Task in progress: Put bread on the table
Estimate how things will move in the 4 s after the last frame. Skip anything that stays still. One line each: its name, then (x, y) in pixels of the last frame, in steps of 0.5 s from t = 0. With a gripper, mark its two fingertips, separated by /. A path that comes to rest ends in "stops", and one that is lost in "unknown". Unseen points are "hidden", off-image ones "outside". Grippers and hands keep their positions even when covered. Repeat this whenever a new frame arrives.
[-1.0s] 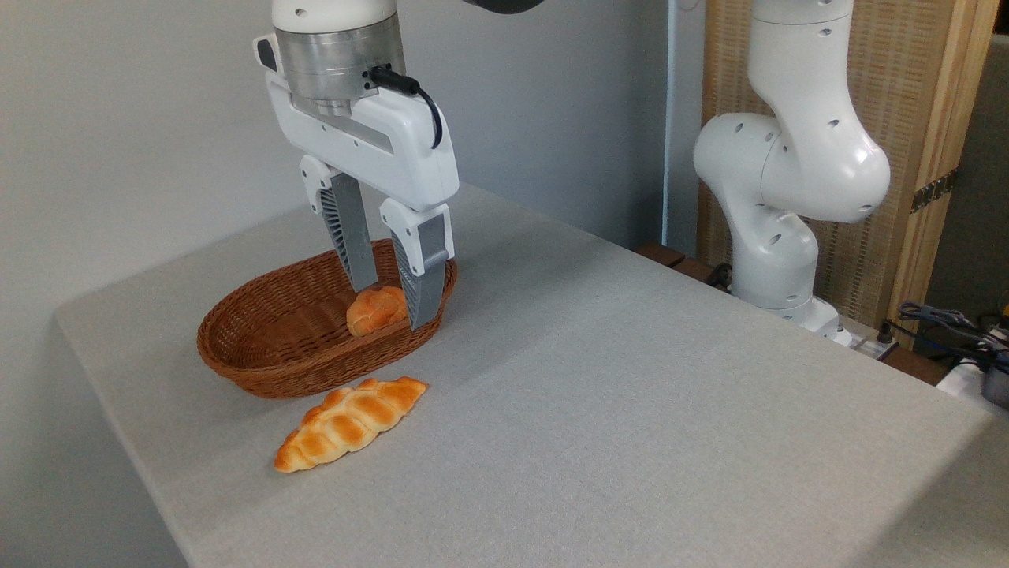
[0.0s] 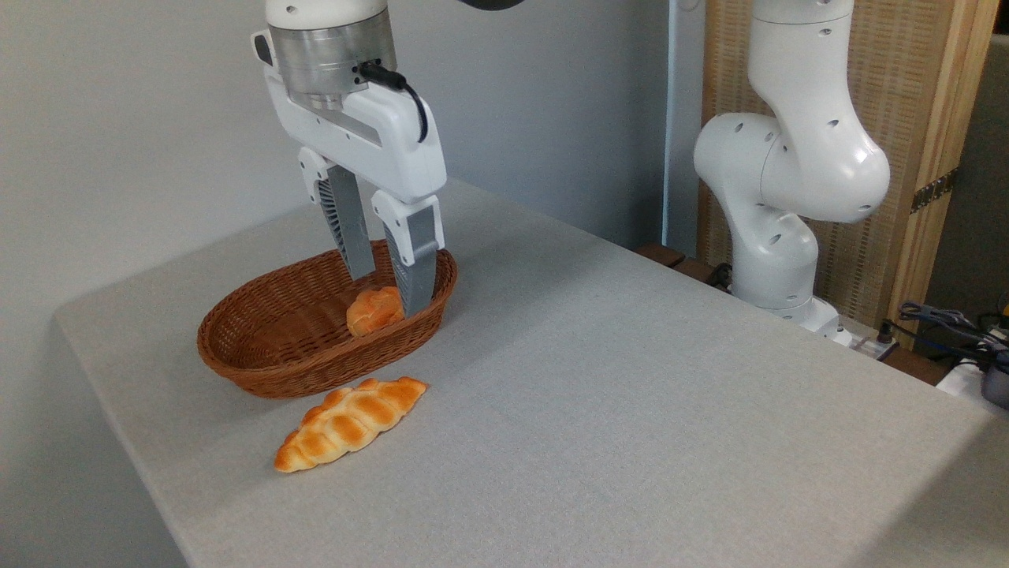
round bread roll: (378, 314) (378, 314) (378, 314) (378, 314) (376, 314) (332, 291) (418, 299) (493, 366) (501, 388)
robot gripper: (418, 311)/(363, 276) (401, 320)/(363, 287) (385, 329)/(363, 298) (383, 336)/(364, 306) (377, 328)/(368, 313) (336, 299)/(325, 289) (415, 309)/(411, 295) (452, 330)/(454, 295) (421, 318)/(390, 280)

